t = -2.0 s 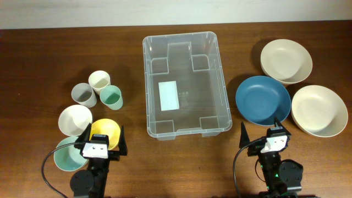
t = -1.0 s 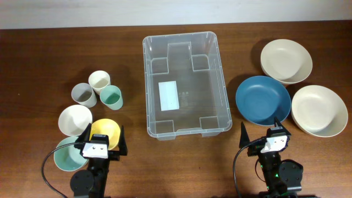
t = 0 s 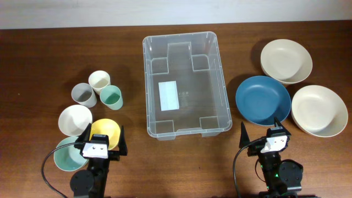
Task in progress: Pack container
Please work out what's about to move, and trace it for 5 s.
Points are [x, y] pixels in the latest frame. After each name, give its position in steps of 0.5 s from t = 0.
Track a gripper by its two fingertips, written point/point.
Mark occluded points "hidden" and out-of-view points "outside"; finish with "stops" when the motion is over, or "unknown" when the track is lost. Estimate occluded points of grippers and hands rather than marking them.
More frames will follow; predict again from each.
robot's left gripper: [91, 124]/[121, 127] [91, 124]/[121, 127] [91, 124]/[121, 126] [91, 124]/[121, 126] [91, 124]/[121, 126] [91, 124]/[122, 126] [87, 119]/[119, 121] [84, 90]/[115, 91] [92, 93]/[121, 94] stops
robot's right gripper: [243, 123]/[272, 118] [243, 123]/[272, 118] [243, 123]/[272, 118] [243, 123]/[272, 118] [243, 123]/[272, 118] [243, 122]/[272, 118] [247, 115]/[277, 112] [249, 89]/[279, 89] [285, 86]/[311, 104] [269, 108]/[291, 124] [268, 114]/[282, 126]

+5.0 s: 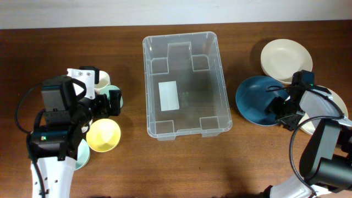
blue bowl: [263, 100] [262, 100] [260, 100] [253, 91] [248, 77] [242, 62] [189, 67] [179, 67] [180, 80] stops
robot's right gripper: [268, 114]/[282, 126] [273, 118]/[278, 122] [272, 118]/[276, 120] [270, 113]/[270, 113] [273, 105]/[273, 105] [274, 75]/[274, 75] [215, 60]/[215, 60] [201, 59]/[202, 59] [207, 82]/[210, 81] [218, 111]/[218, 111] [213, 127]/[213, 127]

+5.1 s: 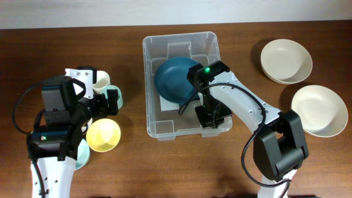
large cream bowl: [286, 61] [286, 61] [286, 61] [286, 61] [286, 61] [286, 61] [284, 60] [277, 59] [269, 50] [243, 33] [188, 63]
robot's right gripper: [214, 128]/[214, 128] [213, 132]/[213, 132] [207, 78]/[211, 77] [310, 14]/[335, 24] [309, 46]/[326, 56] [297, 65]/[313, 74] [295, 74]/[299, 76] [294, 72]/[294, 72] [300, 57]/[300, 57] [266, 30]/[266, 30] [213, 56]/[213, 56]

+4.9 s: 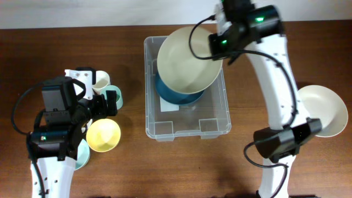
large cream bowl: [190, 60] [183, 75] [180, 81] stops
large cream bowl: [320, 111] [320, 111] [320, 111] [320, 111] [316, 109] [312, 107] [310, 107] [310, 107] [310, 107] [310, 108] [311, 113]
robot's right gripper: [218, 52]/[218, 52] [207, 61]/[208, 61] [212, 60]/[219, 59] [317, 64]/[330, 73] [297, 97]/[309, 105] [289, 106]/[301, 115] [288, 100]/[301, 108] [277, 81]/[292, 87] [276, 93]/[291, 99] [276, 104]/[284, 108] [287, 108]/[287, 108]

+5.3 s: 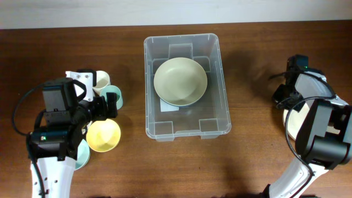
large cream bowl: [312, 117] [302, 76] [232, 55] [186, 59] [181, 82] stops
robot's left gripper: [84, 97]/[115, 96] [84, 97]/[115, 96] [84, 97]/[115, 96] [84, 97]/[115, 96] [84, 97]/[115, 96] [84, 97]/[115, 96] [84, 98]/[115, 97] [80, 103]/[112, 101] [90, 76]/[121, 75] [102, 83]/[129, 82] [107, 92]/[131, 92]
robot's right gripper: [285, 108]/[285, 108] [272, 68]/[272, 68] [190, 55]/[190, 55] [170, 75]/[170, 75] [168, 83]/[171, 78] [238, 40]/[265, 37] [298, 72]/[323, 85] [268, 107]/[299, 115] [253, 130]/[282, 137] stops

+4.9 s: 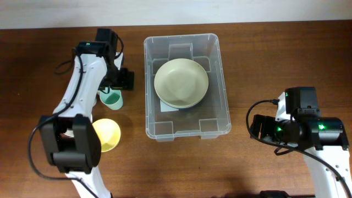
green cup: [111, 97] [111, 97] [111, 98] [125, 85] [163, 73] [194, 97] [204, 111] stops
robot's left gripper: [106, 90]/[131, 89] [115, 97]/[130, 97] [122, 99]/[122, 99] [127, 73]/[127, 73] [185, 81]/[185, 81] [207, 104]/[207, 105] [212, 117]/[213, 117] [209, 107]/[214, 111] [180, 78]/[192, 83] [174, 104]/[185, 109] [175, 112]/[185, 116]
robot's right gripper: [251, 129]/[281, 135] [251, 129]/[281, 135] [251, 129]/[281, 135] [252, 128]/[281, 134] [271, 124]/[300, 138] [281, 122]/[309, 140] stops

